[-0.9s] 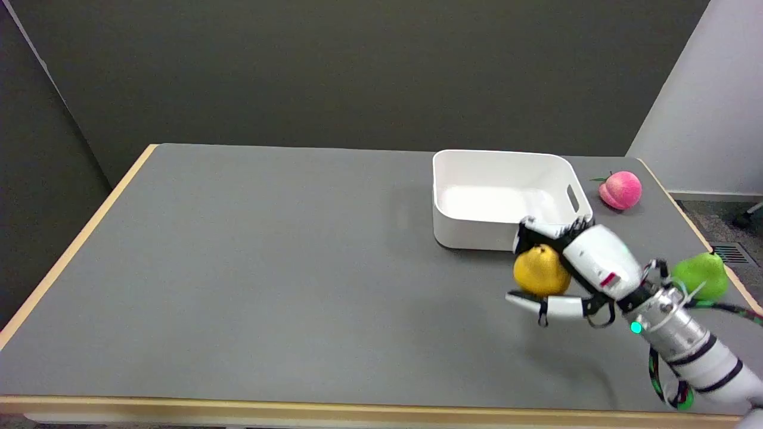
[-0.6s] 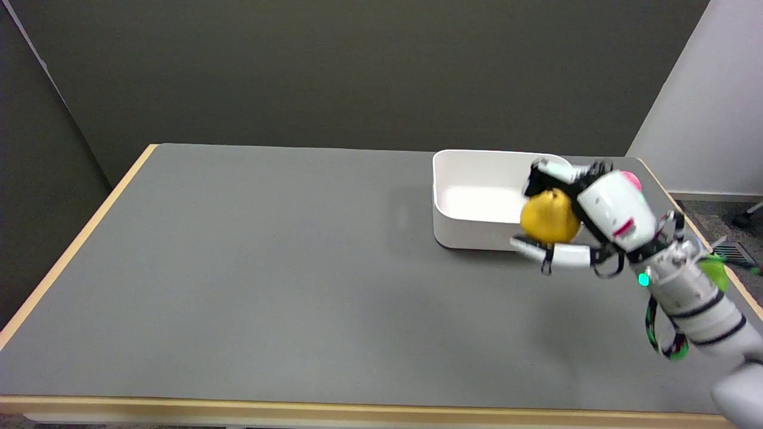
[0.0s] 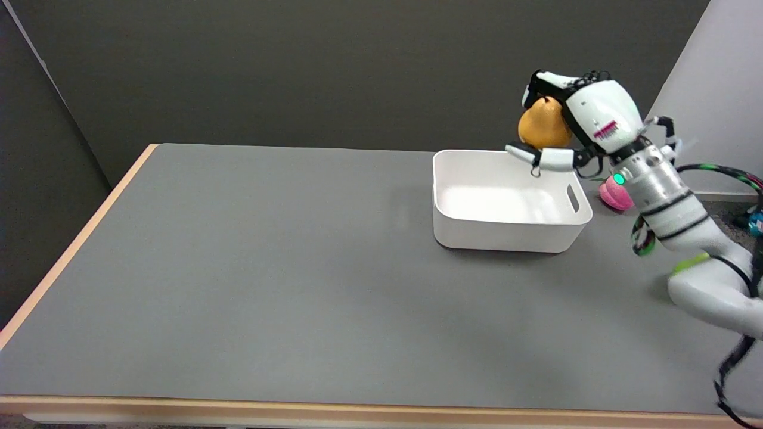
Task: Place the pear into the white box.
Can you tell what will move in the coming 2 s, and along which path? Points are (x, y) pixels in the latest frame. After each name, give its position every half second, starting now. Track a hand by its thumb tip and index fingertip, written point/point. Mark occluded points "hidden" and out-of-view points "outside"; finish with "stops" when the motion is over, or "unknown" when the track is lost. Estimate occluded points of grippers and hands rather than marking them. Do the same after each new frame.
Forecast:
yellow pear: (545, 126) (522, 131) (511, 160) (500, 201) (483, 218)
white five-fingered robot hand: (508, 148)/(525, 107) (490, 153)/(504, 122) (480, 179)/(494, 151) (481, 186)/(488, 133) (481, 184)/(492, 112)

